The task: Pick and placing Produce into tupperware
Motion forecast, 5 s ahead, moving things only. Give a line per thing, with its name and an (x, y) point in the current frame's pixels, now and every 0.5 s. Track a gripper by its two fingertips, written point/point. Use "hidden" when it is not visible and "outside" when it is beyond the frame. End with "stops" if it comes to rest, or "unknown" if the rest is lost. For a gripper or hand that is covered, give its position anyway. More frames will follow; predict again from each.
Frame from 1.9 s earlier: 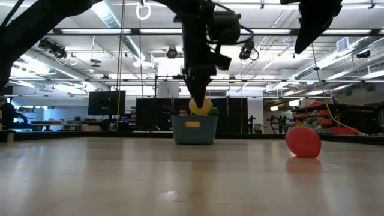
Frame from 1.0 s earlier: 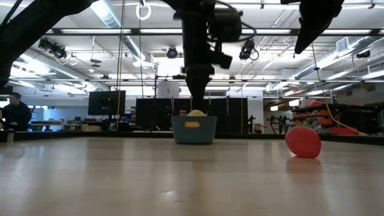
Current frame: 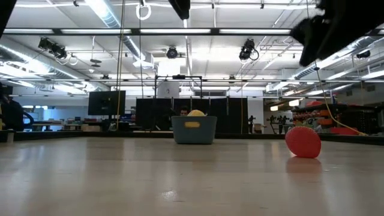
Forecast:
red toy strawberry: (303, 142) (303, 142) (303, 142) (303, 142) (301, 142) (299, 141) (299, 141) (287, 137) (257, 128) (227, 119) (209, 114)
robot's left gripper: (184, 21)/(185, 12) (188, 39)/(199, 39) (172, 86)/(182, 92) (218, 95)/(232, 97) (205, 110)/(216, 114) (194, 111)/(203, 116) (194, 111)/(202, 117) (193, 112)/(199, 116) (173, 52)/(176, 55) outside outside
robot's right gripper: (319, 57)/(304, 63) (311, 103)/(306, 109) (317, 114)/(315, 123) (324, 126)/(326, 136) (318, 135)/(321, 143) (288, 136)/(295, 145) (291, 138)/(297, 146) (290, 135)/(292, 140) (236, 53)/(239, 57) (221, 6)/(223, 10) (211, 63)/(211, 63)

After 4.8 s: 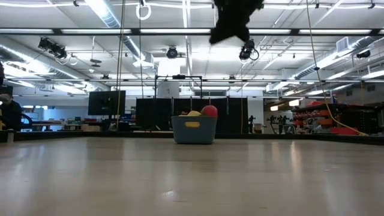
robot's left gripper: outside (133, 7)/(138, 7) (133, 12)/(137, 13) outside (67, 20)/(71, 15) (99, 43)/(100, 36) (103, 54)/(102, 47) (102, 65)/(101, 59) (102, 65)/(101, 60) (102, 64)/(101, 60) (101, 53)/(99, 47)
robot's right gripper: (209, 37)/(210, 39) (204, 71)/(204, 71) (225, 25)/(225, 25) outside (294, 15)/(294, 15) (294, 44)/(294, 44) (296, 54)/(296, 54) (297, 61)/(297, 61) (297, 61)/(297, 61) (298, 61)/(298, 61) (302, 42)/(302, 42)

